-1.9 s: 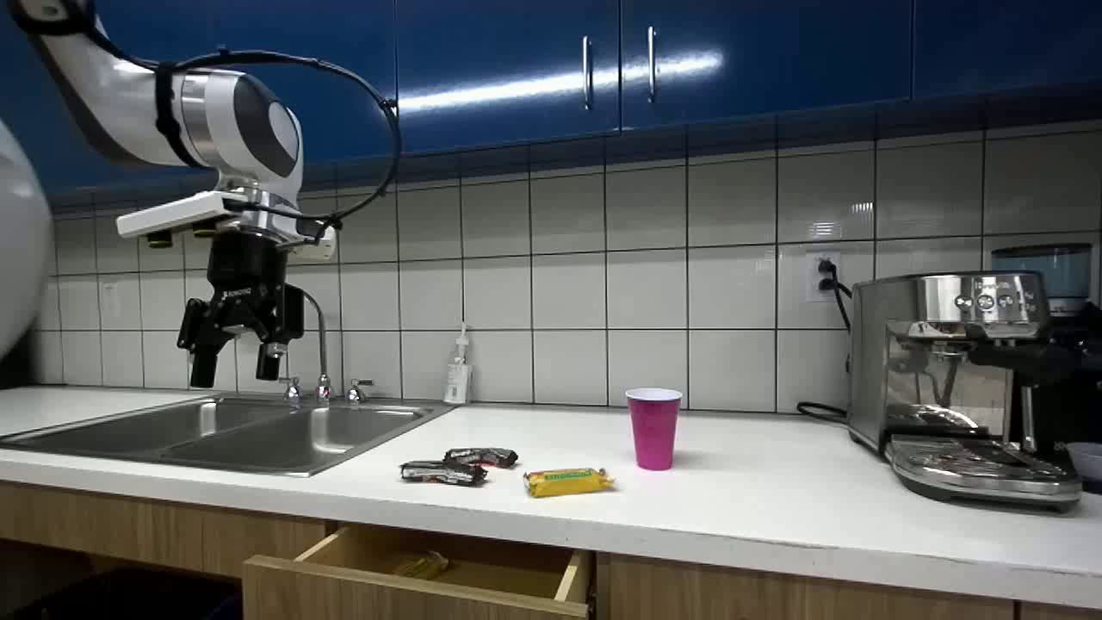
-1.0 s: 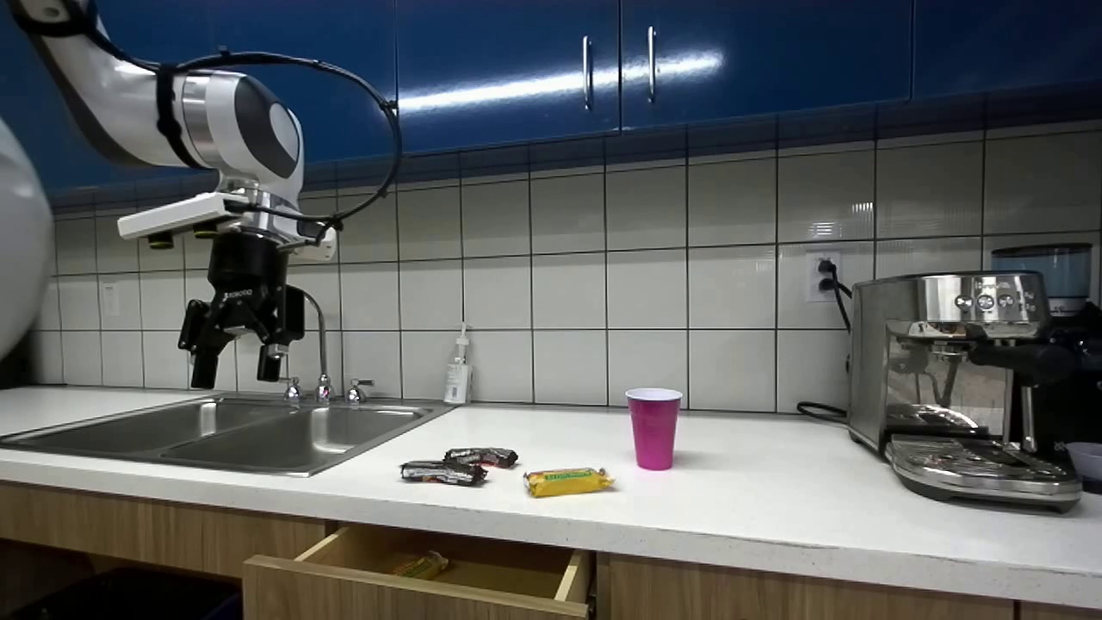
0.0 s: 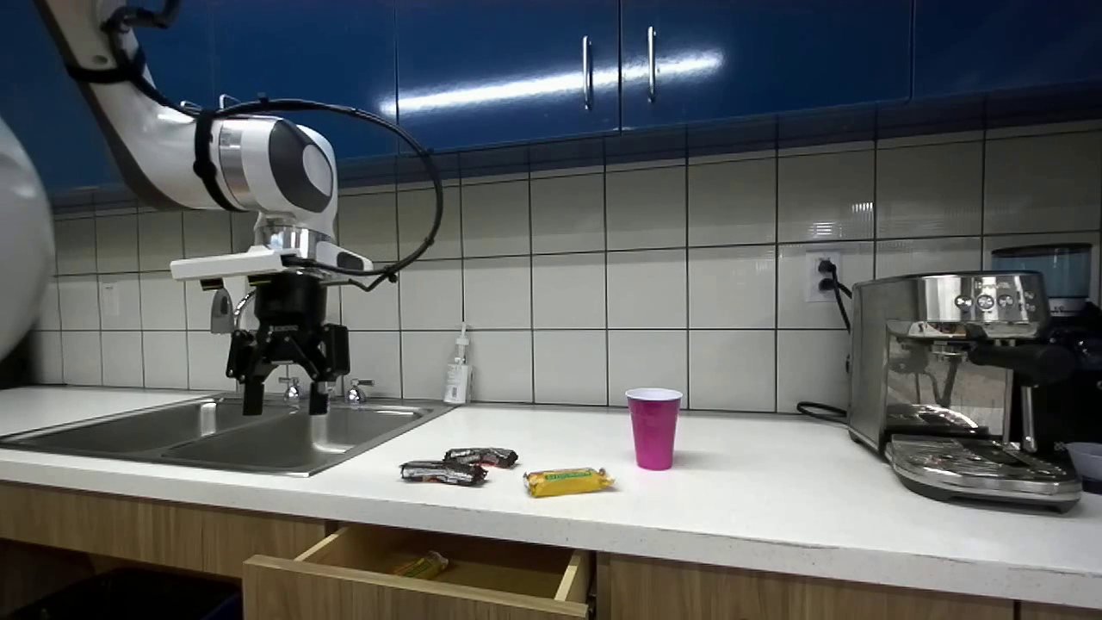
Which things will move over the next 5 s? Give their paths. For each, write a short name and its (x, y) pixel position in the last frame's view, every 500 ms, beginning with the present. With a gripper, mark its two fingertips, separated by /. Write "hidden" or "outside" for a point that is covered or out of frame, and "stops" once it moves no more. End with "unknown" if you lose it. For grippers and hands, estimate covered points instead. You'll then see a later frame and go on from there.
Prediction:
gripper: (319, 414)/(255, 415) (341, 434)/(276, 437) (354, 461)/(293, 460) (369, 488)/(310, 484) (380, 514)/(323, 509) (384, 536)/(327, 529) (386, 551)/(328, 545) (387, 561)/(329, 555) (390, 571)/(332, 564) (387, 575)/(328, 569) (384, 579)/(325, 573)

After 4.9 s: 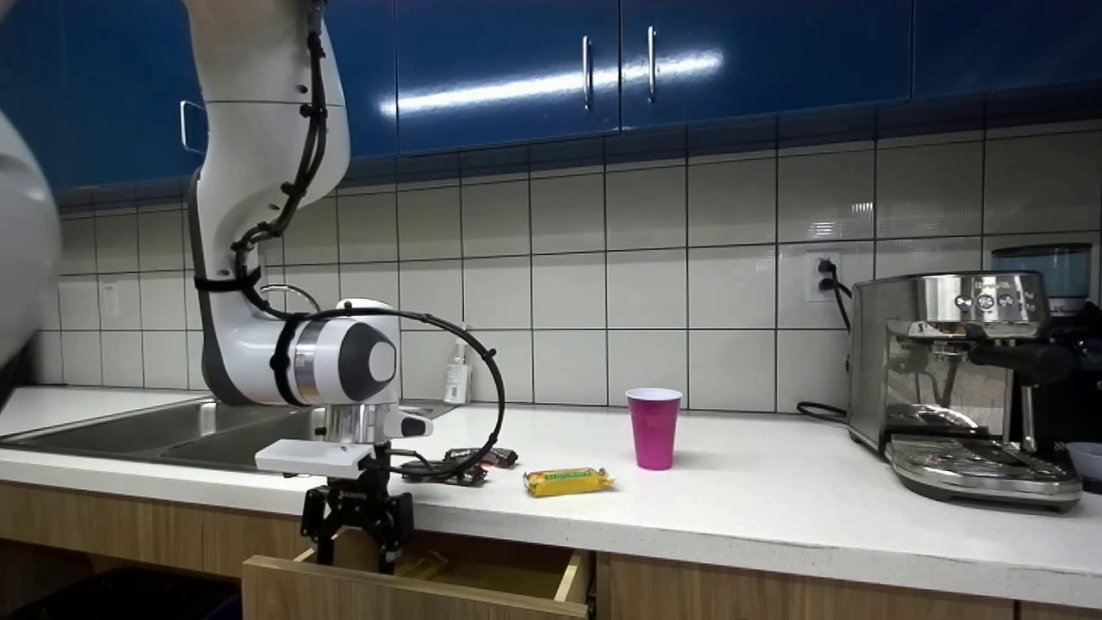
wooden drawer: (430, 580) (424, 584) (417, 588) (410, 592) (402, 596) (399, 599) stops
yellow candy bar: (418, 570) (411, 577) (403, 585) (393, 595) (383, 603) (378, 608) (373, 612) stops
gripper: (385, 579)/(325, 572) (378, 585)/(317, 578) (367, 596)/(304, 588) (357, 608)/(290, 600) outside/(274, 614) outside outside (321, 598)/(248, 589) (340, 527)/(274, 520) (358, 474)/(297, 471) (373, 459)/(327, 455)

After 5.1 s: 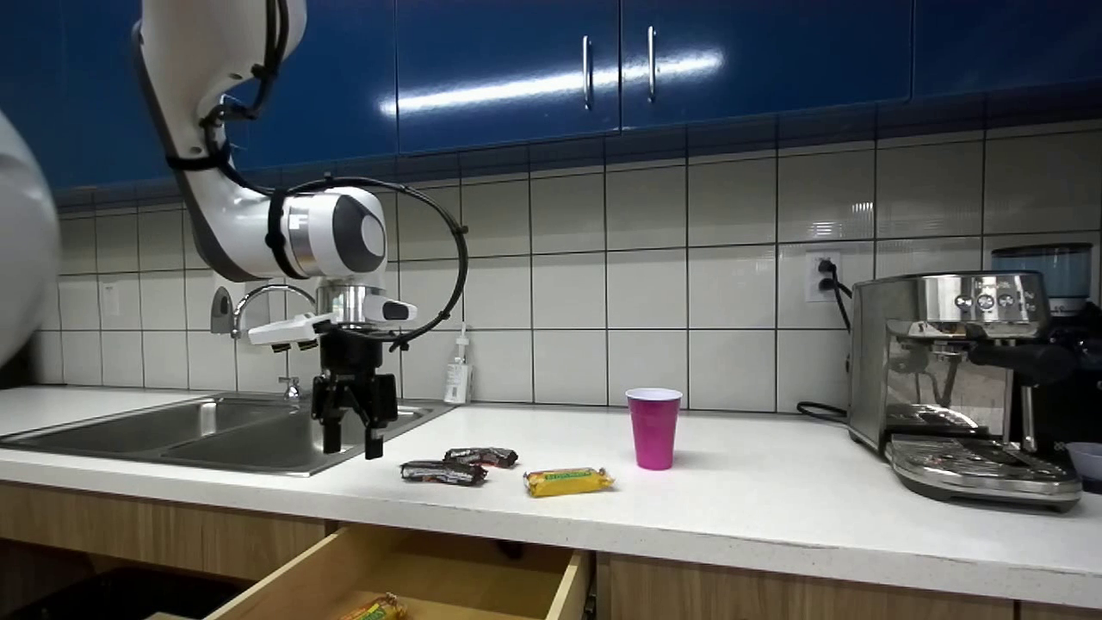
black and silver candy bar: (443, 472) (443, 472) (443, 472) (443, 472) (443, 472) (443, 472) (443, 472) (443, 472) (443, 469) (439, 453) (418, 455)
gripper: (375, 457)/(333, 453) (389, 456)/(359, 449) (399, 457)/(379, 449) (408, 461)/(394, 451) (419, 465)/(411, 455) (422, 474)/(418, 462) (424, 478)/(423, 464) (428, 482)/(428, 471) (429, 480)/(429, 477) (428, 464)/(428, 461) (411, 458)/(411, 455)

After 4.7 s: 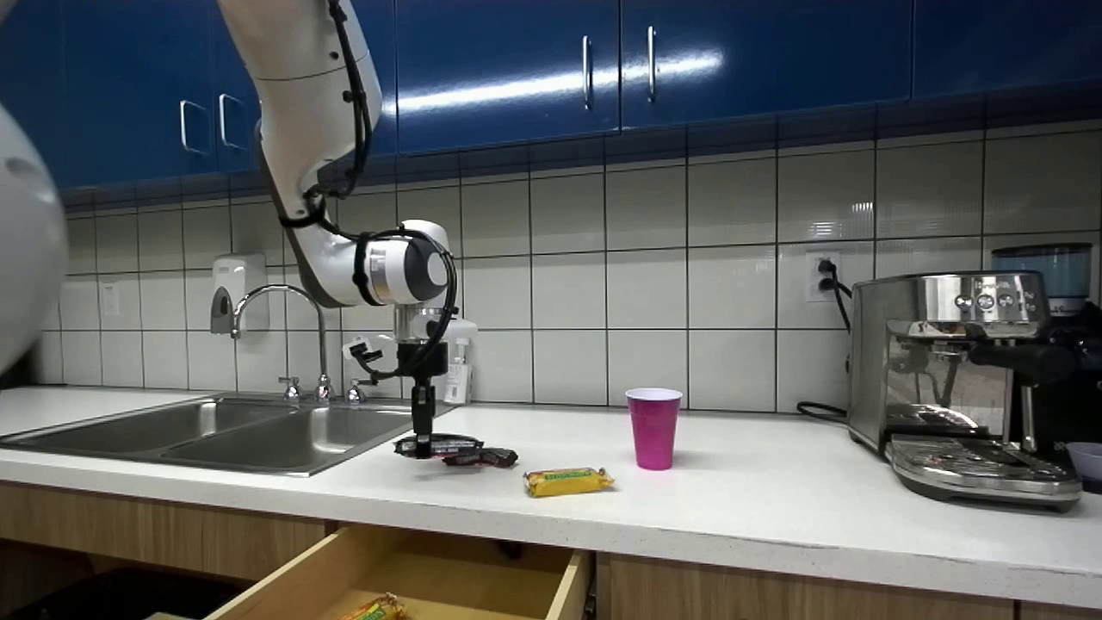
black and silver candy bar: (437, 446) (409, 459) (380, 472) (356, 489) (347, 512) (342, 533) (341, 552) (354, 569) (372, 584) hidden hidden
gripper: (425, 457)/(425, 454) (401, 463)/(400, 461) (366, 483)/(367, 480) (338, 504)/(339, 501) (327, 530)/(327, 527) (325, 548)/(323, 546) (328, 568)/(325, 566) (343, 584)/(340, 583) (361, 600)/(357, 598) (373, 609)/(366, 604) (385, 584)/(368, 574)

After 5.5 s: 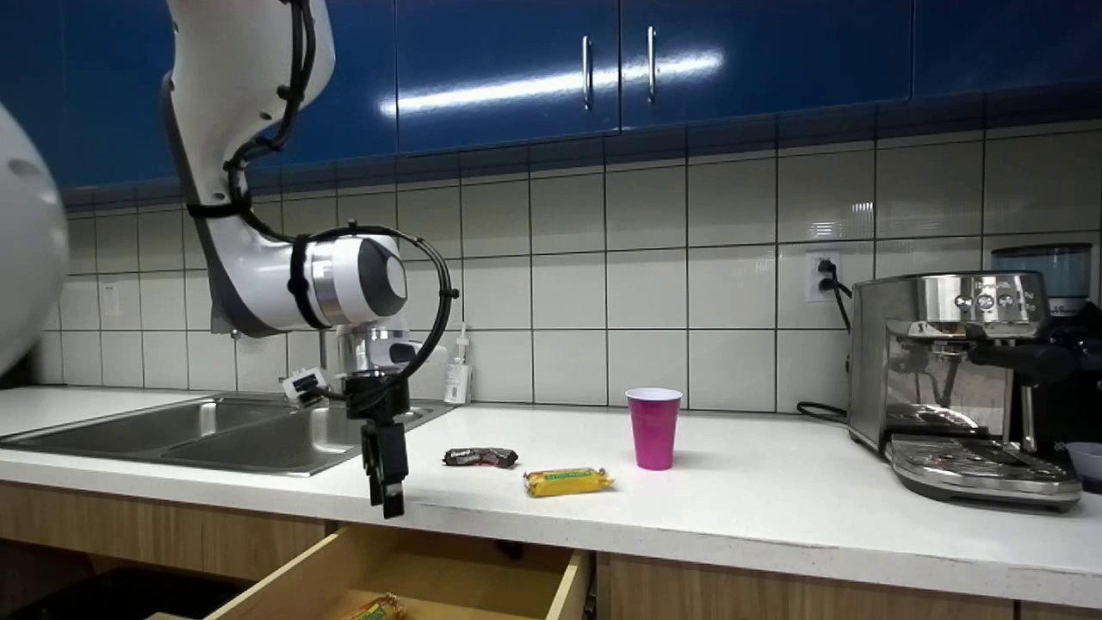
gripper: (397, 516)/(379, 505) (407, 472)/(387, 460) (414, 452)/(398, 439) (427, 446)/(412, 433) (445, 444)/(434, 430) (458, 450)/(452, 436) (471, 453)/(470, 439) (473, 460)/(475, 445) (477, 464)/(479, 450) (479, 465)/(480, 459) (473, 462)/(473, 459)

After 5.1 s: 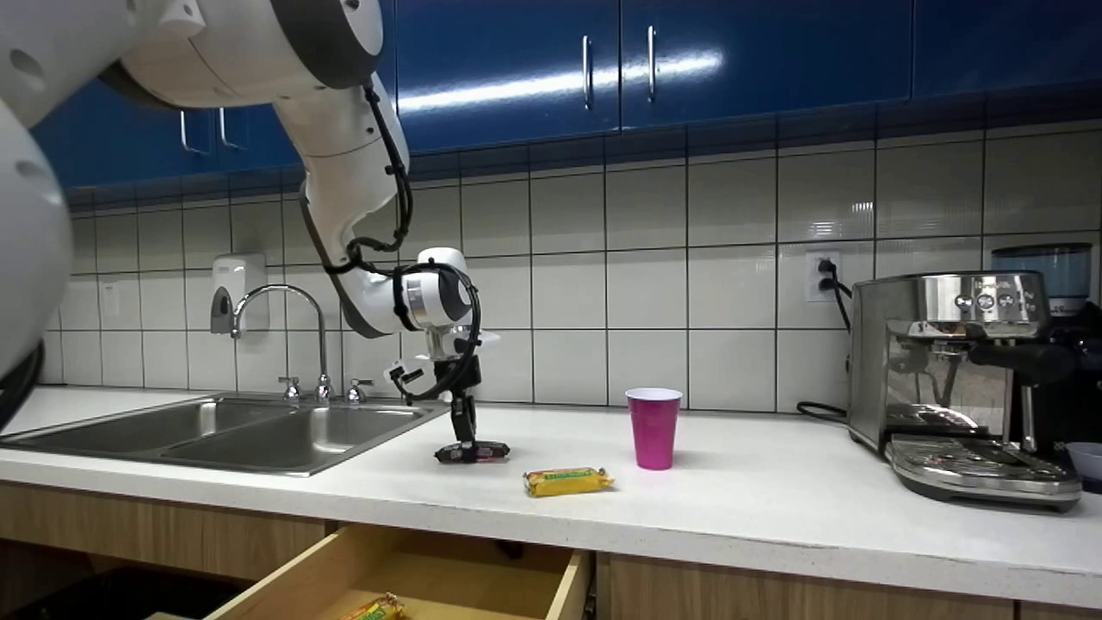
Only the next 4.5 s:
black and red candy bar: (472, 451) (461, 443) (445, 456) (430, 471) (416, 504) (402, 537) (408, 561) (410, 588) (418, 618) hidden
gripper: (471, 461)/(472, 458) (461, 453)/(461, 450) (448, 457)/(448, 455) (431, 481)/(430, 479) (408, 525)/(409, 523) (399, 556)/(400, 551) (410, 576)/(410, 570) (410, 603)/(409, 596) outside/(416, 612) (428, 615)/(417, 582)

